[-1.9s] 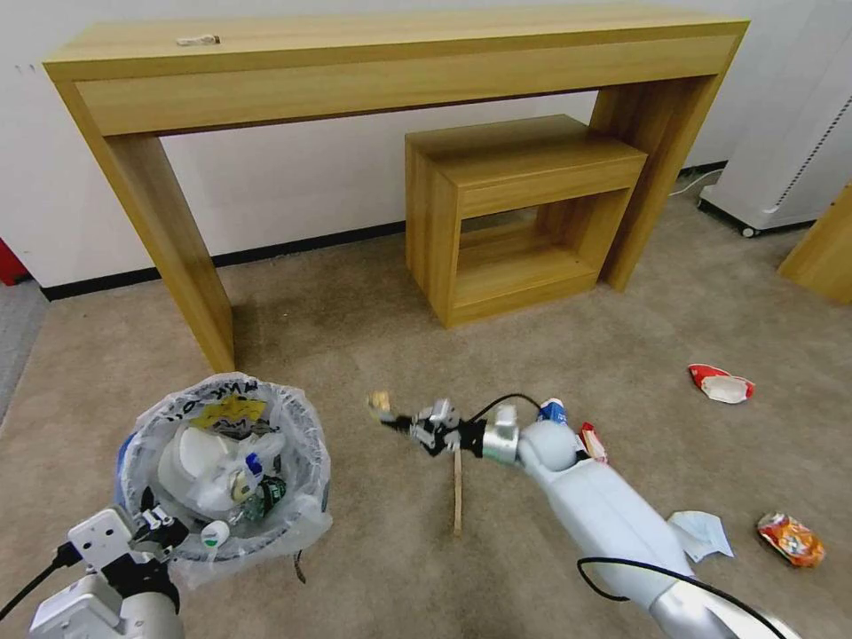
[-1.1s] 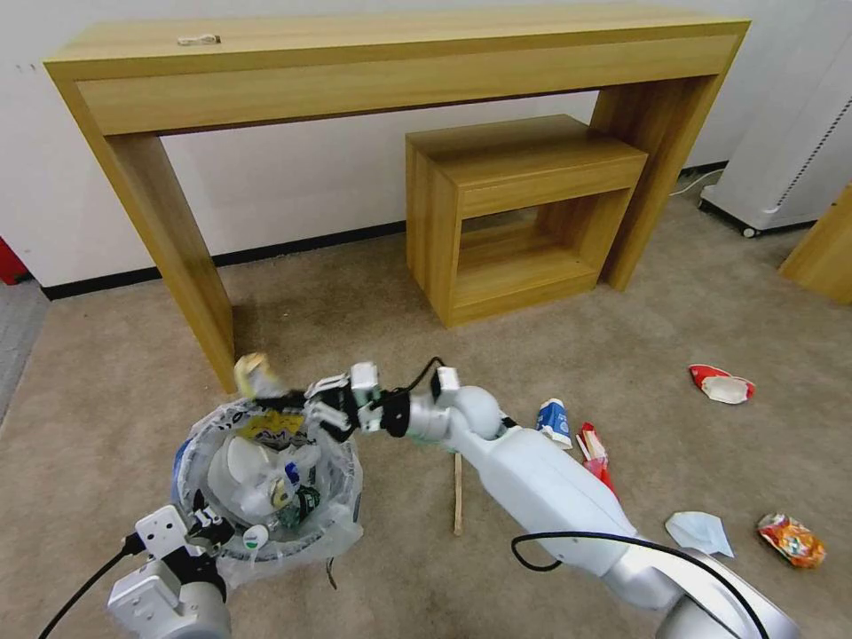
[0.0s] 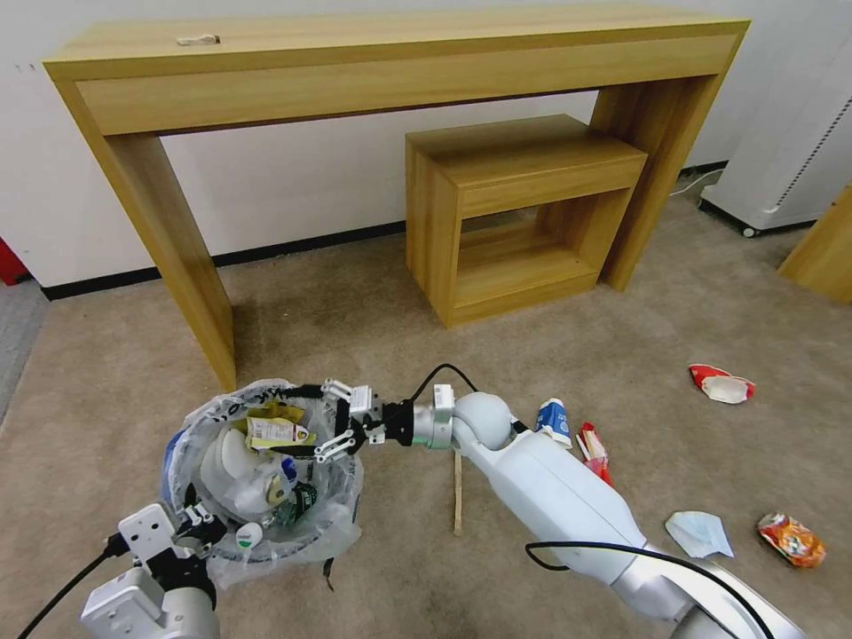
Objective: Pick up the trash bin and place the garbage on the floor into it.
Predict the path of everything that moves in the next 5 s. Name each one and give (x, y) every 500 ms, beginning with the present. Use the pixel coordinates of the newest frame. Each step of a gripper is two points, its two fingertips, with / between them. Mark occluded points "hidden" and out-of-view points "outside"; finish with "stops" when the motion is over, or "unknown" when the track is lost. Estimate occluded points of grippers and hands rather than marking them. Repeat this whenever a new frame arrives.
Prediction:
trash bin with plastic liner: (262, 479) (260, 475) (261, 459) (252, 466) (242, 473) (236, 477) stops
yellow wrapper: (278, 434) (276, 434) (277, 418) (269, 424) (261, 430) stops
robot's left gripper: (192, 489)/(192, 489) (190, 486)/(191, 486) (189, 471)/(189, 470) (181, 462)/(181, 462) (172, 482)/(172, 482) (162, 492)/(162, 492) stops
robot's right gripper: (287, 395)/(278, 451) (409, 305)/(371, 337) (563, 324)/(514, 331) (635, 347)/(573, 356) (600, 406)/(544, 402) (516, 449)/(471, 440) (496, 472)/(455, 462) (486, 474)/(454, 467) (479, 478)/(452, 473) (471, 479)/(461, 478) (474, 477)/(474, 477)

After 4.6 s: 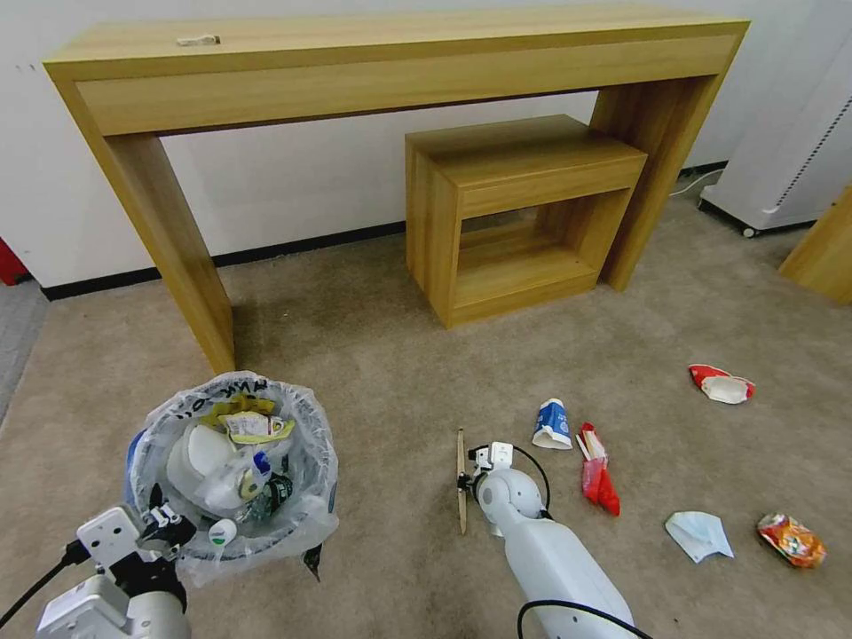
trash bin with plastic liner: (232, 475) (232, 476) (232, 478) (231, 477) (230, 476) (234, 477) (255, 478) (275, 480) (287, 480) (282, 478) (278, 475)
yellow wrapper: (256, 429) (256, 430) (257, 431) (257, 431) (256, 429) (258, 429) (272, 432) (286, 435) (296, 436) stops
wooden stick: (462, 481) (464, 482) (467, 484) (469, 486) (467, 482) (451, 465) (376, 437) (302, 410) (267, 414) (286, 444) (279, 440)
robot's left gripper: (158, 490)/(158, 490) (159, 491)/(159, 491) (159, 492)/(159, 492) (155, 492)/(156, 492) (157, 490)/(157, 490) (156, 491)/(156, 491) (191, 492)/(191, 492) (222, 496)/(222, 496) (219, 492)/(219, 492) (211, 489)/(211, 489) (206, 493)/(206, 492)
robot's right gripper: (473, 480)/(464, 478) (474, 475)/(474, 475) (472, 473)/(455, 471) (470, 478)/(449, 475) (470, 478)/(467, 478) (455, 441)/(455, 441) (380, 337)/(380, 337) (277, 358)/(277, 358) (270, 412)/(268, 418) (311, 400)/(296, 443) (513, 301)/(464, 315)

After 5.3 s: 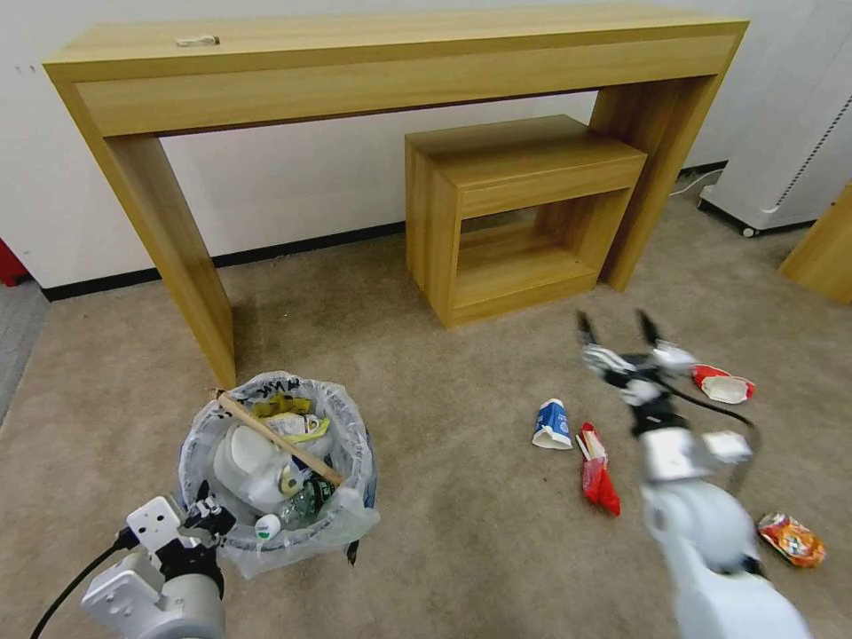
trash bin with plastic liner: (278, 473) (263, 459) (267, 450) (273, 448) (275, 446) (271, 444) (261, 443) (247, 443) (243, 445) (242, 448) (237, 455)
yellow wrapper: (294, 429) (284, 416) (288, 408) (293, 405) (295, 404) (290, 402) (280, 402) (268, 401) (266, 402) (267, 404) (264, 410)
wooden stick: (278, 438) (267, 426) (272, 417) (275, 414) (277, 414) (272, 411) (261, 410) (249, 409) (247, 411) (247, 413) (241, 419)
blue paper cup: (552, 425) (552, 425) (550, 425) (520, 416) (457, 407) (410, 406) (394, 422) (393, 450) (391, 493) (390, 512) (390, 510)
red plastic packet: (598, 470) (597, 470) (595, 469) (565, 456) (501, 436) (457, 429) (443, 445) (445, 474) (448, 522) (449, 542) (449, 539)
robot's left gripper: (206, 486)/(206, 486) (188, 474)/(188, 473) (196, 464)/(197, 464) (203, 461)/(203, 461) (207, 460)/(207, 460) (206, 459)/(206, 458) (182, 455)/(182, 455) (170, 457)/(170, 457) (174, 461)/(174, 460) (170, 463)/(170, 462) (164, 471)/(165, 471)
robot's right gripper: (649, 314)/(589, 315) (728, 331)/(657, 333) (735, 338)/(661, 342) (746, 344)/(669, 347) (741, 349)/(664, 353) (733, 350)/(657, 353) (726, 353)/(652, 356) (726, 354)/(651, 358) (717, 356)/(644, 360) (673, 371)/(608, 373) (573, 413)/(526, 411)

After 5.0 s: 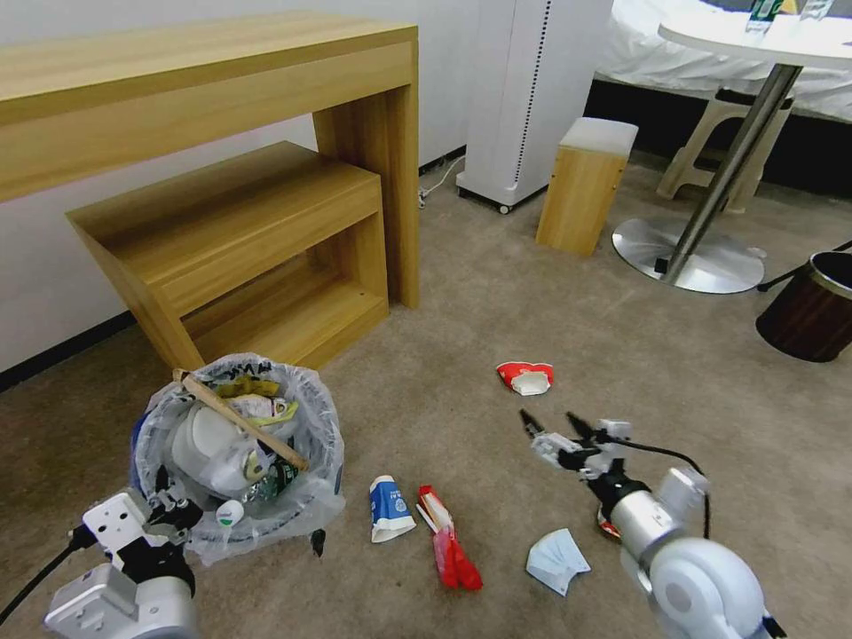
trash bin with plastic liner: (237, 455) (226, 474) (224, 471) (218, 471) (217, 468) (217, 469) (219, 470) (229, 469) (259, 484) (283, 496) (286, 491)
yellow wrapper: (264, 410) (254, 426) (252, 423) (248, 423) (247, 421) (246, 422) (248, 422) (256, 422) (281, 439) (301, 452) (302, 448)
wooden stick: (241, 419) (233, 435) (232, 433) (226, 433) (224, 429) (224, 431) (227, 430) (235, 431) (264, 448) (287, 460) (290, 456)
blue paper cup: (390, 510) (390, 510) (390, 510) (390, 510) (390, 510) (376, 513) (385, 518) (399, 445) (382, 352) (313, 382) (301, 443)
robot's left gripper: (164, 471)/(165, 471) (152, 487)/(152, 487) (149, 484)/(149, 484) (141, 485)/(142, 484) (142, 481)/(142, 481) (141, 483)/(141, 483) (144, 482)/(144, 482) (151, 479)/(151, 479) (193, 499)/(193, 499) (214, 508)/(214, 508) (217, 502)/(217, 502)
robot's right gripper: (573, 413)/(526, 411) (511, 466)/(470, 460) (442, 480)/(402, 470) (410, 490)/(369, 485) (403, 490)/(361, 486) (383, 501)/(353, 500) (387, 509)/(379, 509) (406, 450)/(406, 450) (399, 318)/(399, 318) (333, 357)/(333, 357) (304, 443)/(303, 447)

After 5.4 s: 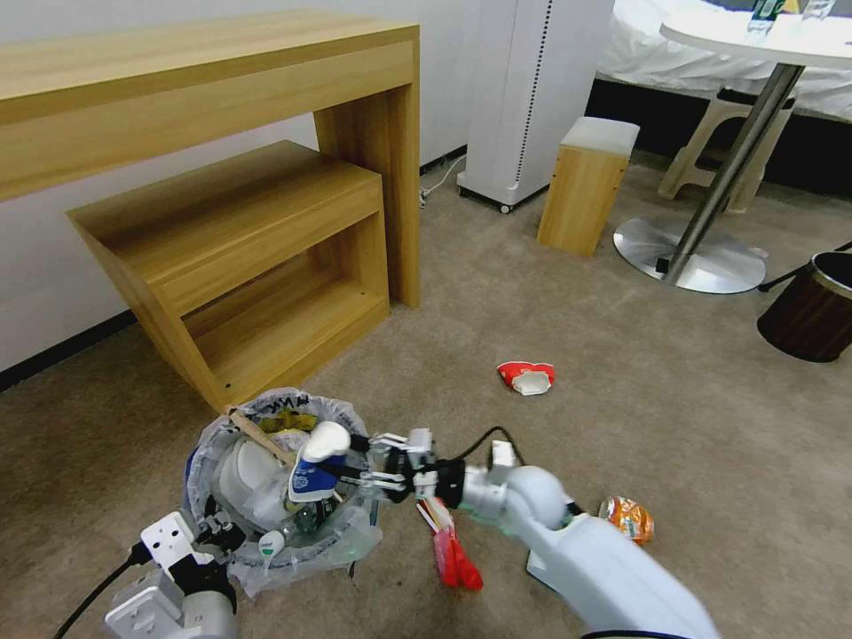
trash bin with plastic liner: (282, 489) (282, 488) (281, 483) (277, 470) (272, 464) (264, 472) (253, 486) (252, 484) (249, 480) stops
yellow wrapper: (297, 443) (297, 442) (296, 438) (289, 426) (284, 420) (279, 426) (270, 436) (270, 435) stops
wooden stick: (286, 455) (286, 455) (285, 451) (278, 438) (272, 432) (266, 438) (256, 448) (256, 447) (253, 443) stops
blue paper cup: (318, 463) (324, 468) (326, 467) (321, 454) (318, 449) (313, 458) (302, 470) (303, 469) stops
robot's left gripper: (212, 501)/(212, 501) (213, 500)/(213, 500) (214, 497)/(215, 496) (206, 484)/(206, 484) (201, 474)/(201, 474) (193, 481)/(194, 481) (180, 500)/(180, 500) (181, 496)/(181, 496) stops
robot's right gripper: (338, 439)/(328, 468) (433, 377)/(412, 426) (532, 407)/(488, 413) (599, 365)/(546, 381) (705, 343)/(638, 354) (650, 364)/(592, 375) (547, 442)/(500, 450) (474, 496)/(431, 497) (466, 518)/(423, 522) (460, 530)/(426, 535) (457, 537)/(445, 539)

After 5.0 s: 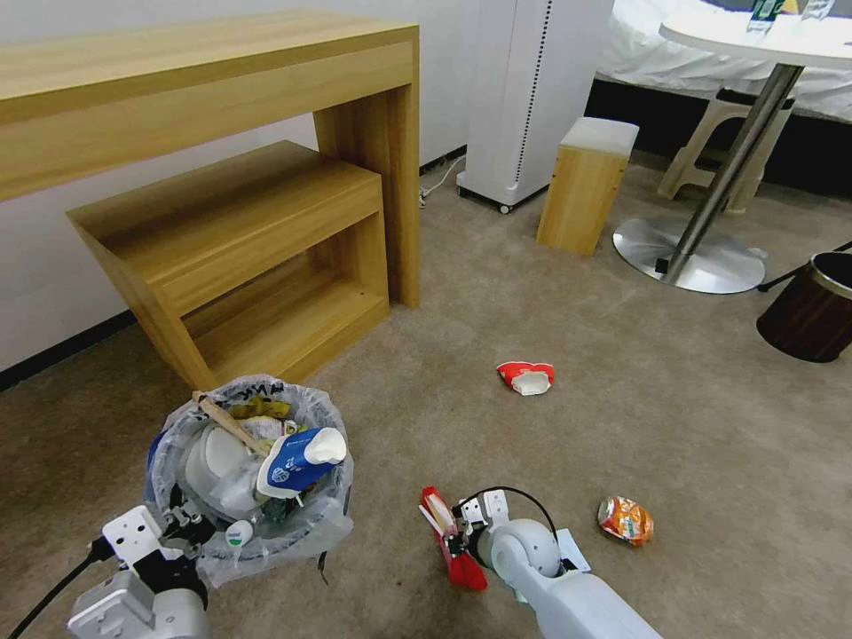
trash bin with plastic liner: (249, 478) (249, 479) (272, 485) (295, 490) (293, 489) (292, 492) (294, 490) (299, 489) (297, 486) stops
yellow wrapper: (268, 430) (269, 430) (290, 437) (310, 445) hidden (311, 445) (311, 443) (310, 440) (307, 438) (311, 430) (312, 432)
wooden stick: (253, 441) (253, 441) (277, 449) (300, 458) (298, 457) (299, 459) (302, 458) (306, 456) (304, 455) (302, 446) (302, 446)
blue paper cup: (301, 463) (302, 463) (321, 471) (339, 478) (336, 480) (335, 484) (338, 487) (341, 487) (338, 483) stops
red plastic packet: (451, 540) (451, 506) (395, 427) (328, 370) (282, 437) (286, 462) (302, 445) (329, 428) (342, 431) (352, 435) (356, 442)
robot's left gripper: (177, 490)/(177, 490) (177, 491)/(177, 491) (207, 502)/(208, 501) (227, 495)/(227, 495) (227, 493)/(227, 493) (225, 493)/(225, 492) (229, 491)/(229, 491) (229, 492)/(229, 491) (228, 489)/(229, 489) (226, 477)/(226, 477) (232, 479)/(232, 479)
robot's right gripper: (457, 537)/(445, 539) (452, 517)/(450, 518) (411, 368)/(411, 368) (314, 375)/(314, 376) (277, 455)/(277, 455) (288, 468)/(284, 487) (347, 429)/(335, 482) (372, 398)/(358, 460) (420, 363)/(393, 419) (582, 377)/(526, 391) (612, 379)/(555, 394)

